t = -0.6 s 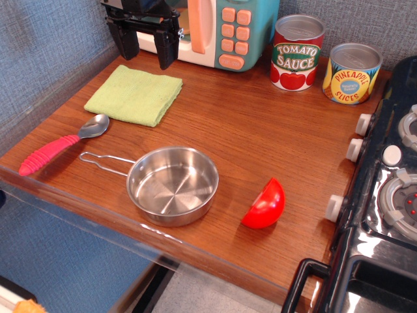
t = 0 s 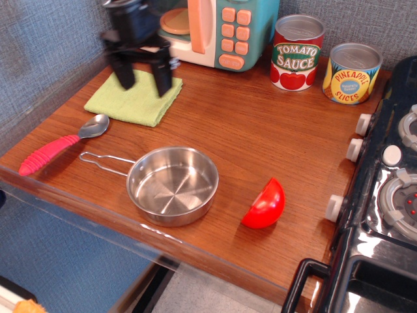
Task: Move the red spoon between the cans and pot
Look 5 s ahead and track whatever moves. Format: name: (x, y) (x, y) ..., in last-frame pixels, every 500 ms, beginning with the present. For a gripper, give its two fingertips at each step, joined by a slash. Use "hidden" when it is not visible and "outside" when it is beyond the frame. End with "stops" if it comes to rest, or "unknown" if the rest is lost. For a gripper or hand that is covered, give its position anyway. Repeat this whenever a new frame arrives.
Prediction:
red-handled spoon: (65, 143) (65, 143) (65, 143) (65, 143) (65, 143) (57, 134) (133, 75) (214, 75) (264, 108) (282, 127) (281, 129)
black robot gripper: (128, 89)/(162, 96) (83, 109)/(119, 118) (38, 128)/(76, 139) (18, 154)/(56, 161) (31, 158)/(61, 166) (29, 146)/(53, 157) (104, 87)/(129, 99) (187, 89)/(209, 99) (240, 123)/(260, 132) (254, 139)/(277, 150) (230, 121)/(268, 134)

